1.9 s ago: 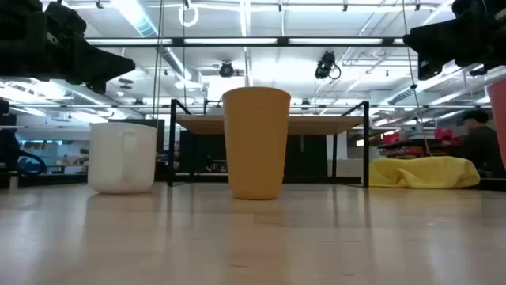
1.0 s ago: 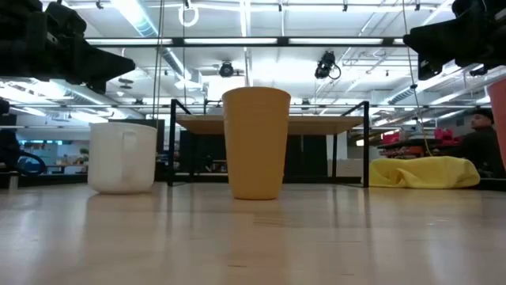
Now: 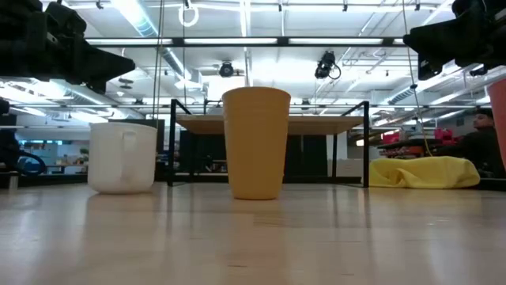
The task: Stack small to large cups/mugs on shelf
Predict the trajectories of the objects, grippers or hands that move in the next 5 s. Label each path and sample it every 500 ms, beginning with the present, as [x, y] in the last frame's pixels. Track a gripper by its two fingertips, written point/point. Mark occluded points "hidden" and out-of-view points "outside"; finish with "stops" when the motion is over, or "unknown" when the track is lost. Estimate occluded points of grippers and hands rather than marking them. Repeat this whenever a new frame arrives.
robot's left gripper: [135, 68]/[133, 65] [135, 68]/[133, 65] [135, 59]/[133, 55] [135, 56]/[133, 51] [130, 61]/[128, 56] [124, 57]/[120, 52] [124, 57]/[120, 52] [123, 64]/[120, 59] stops
robot's right gripper: [408, 37]/[402, 42] [408, 37]/[402, 42] [408, 36]/[402, 42] [409, 19]/[402, 28] [424, 2]/[416, 14] outside outside [476, 47]/[473, 57] outside outside outside

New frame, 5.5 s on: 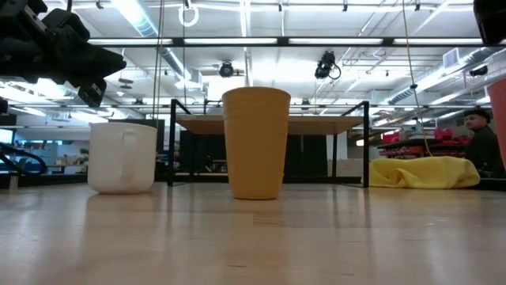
robot's left gripper: [125, 66]/[122, 61] [125, 66]/[122, 62] [124, 69]/[122, 64] [128, 75]/[127, 72] [133, 71]/[132, 67] [130, 54]/[128, 51] [133, 63]/[132, 62] [121, 74]/[121, 73] [116, 82]/[116, 81] [115, 83]/[115, 83] [112, 86]/[112, 86]
robot's right gripper: outside outside outside outside outside [493, 73]/[494, 79] [488, 74]/[490, 80] [485, 75]/[486, 80] [398, 65]/[400, 72] [323, 5]/[326, 13] [300, 10]/[303, 19]

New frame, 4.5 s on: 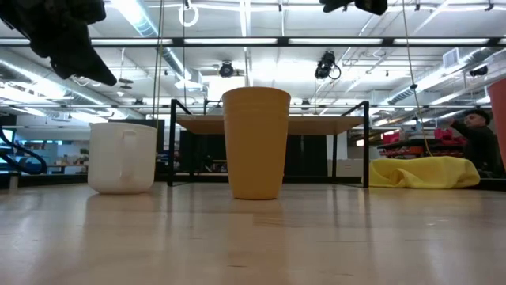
robot's left gripper: [115, 83]/[115, 83] [112, 86]/[112, 86] [108, 90]/[108, 89] [106, 95]/[106, 95] [127, 78]/[127, 77] [176, 99]/[176, 98] [197, 111]/[198, 107] [203, 106]/[203, 101] [207, 116]/[207, 111] [215, 116]/[215, 110] [216, 114]/[216, 108]
robot's right gripper: [323, 5]/[326, 13] [300, 10]/[303, 19] [279, 64]/[282, 69] [235, 50]/[237, 56] [277, 101]/[277, 101] [321, 112]/[321, 112] [307, 104]/[308, 109] [300, 124]/[301, 128] [294, 122]/[295, 126] stops

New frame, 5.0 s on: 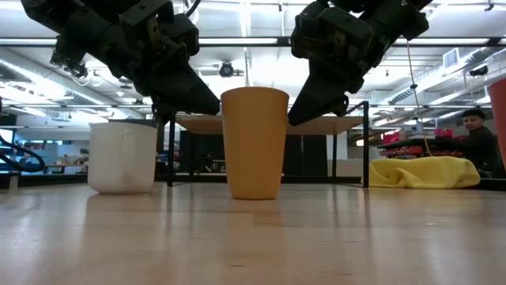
orange plastic cup: [255, 142] [255, 141] [256, 141] [261, 142] [257, 145] [256, 146] [260, 145] [266, 145] [274, 144] [287, 144] [294, 144]
robot's left gripper: [216, 114]/[216, 108] [216, 114]/[216, 108] [221, 115]/[221, 108] [262, 125]/[264, 119] [253, 132]/[255, 127] [208, 162]/[210, 162] [212, 146]/[214, 145] [227, 139]/[227, 139] [241, 127]/[242, 127] [252, 121]/[253, 121] [254, 136]/[255, 135]
robot's right gripper: [291, 118]/[292, 123] [291, 113]/[292, 118] [291, 112]/[291, 118] [294, 111]/[294, 117] [300, 117]/[300, 122] [292, 125]/[293, 129] [306, 134]/[307, 135] [307, 137]/[307, 137] [325, 139]/[325, 139] [345, 105]/[345, 105] [350, 106]/[350, 106]

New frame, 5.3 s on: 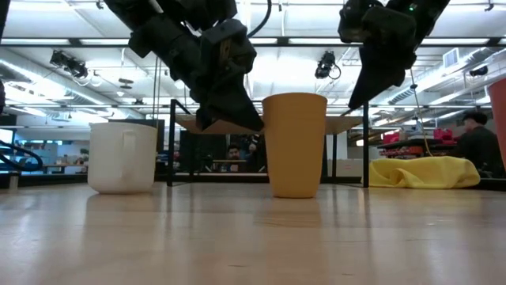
robot's left gripper: [259, 130]/[260, 130] [263, 129]/[263, 128] [239, 136]/[239, 136] [182, 83]/[183, 82] [138, 87]/[139, 86] [103, 84]/[103, 83] [99, 110]/[100, 108] [105, 124]/[106, 123] [115, 133]/[116, 131] [115, 135]/[117, 131] [124, 141]/[129, 131]
robot's right gripper: [352, 109]/[352, 109] [352, 109]/[352, 109] [352, 109]/[352, 109] [354, 80]/[354, 81] [363, 56]/[363, 57] [367, 56]/[367, 56] stops

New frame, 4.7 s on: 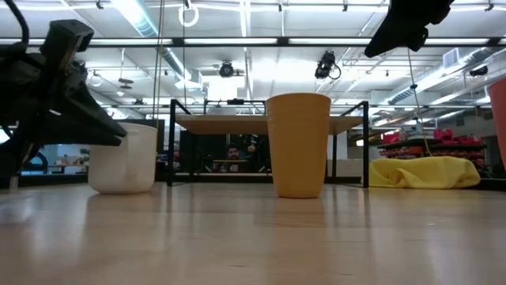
orange plastic cup: [298, 144] [298, 144] [298, 144] [298, 144] [298, 144] [283, 145] [293, 146] [298, 147] stops
robot's left gripper: [120, 142]/[124, 135] [129, 135]/[135, 125] [138, 141]/[144, 131] [138, 141]/[144, 131] [135, 139]/[140, 130] [135, 139]/[140, 131] [135, 139]/[140, 131] [135, 139]/[140, 131] [135, 139]/[140, 131] [136, 138]/[140, 130] [137, 134]/[141, 128]
robot's right gripper: [368, 56]/[367, 57] [367, 56]/[367, 57] [329, 40]/[329, 41] [267, 56]/[267, 57] [237, 83]/[237, 84] [201, 120]/[201, 121] [201, 115]/[201, 116] [214, 125]/[214, 126] [220, 21]/[219, 23] outside [173, 65]/[174, 66]

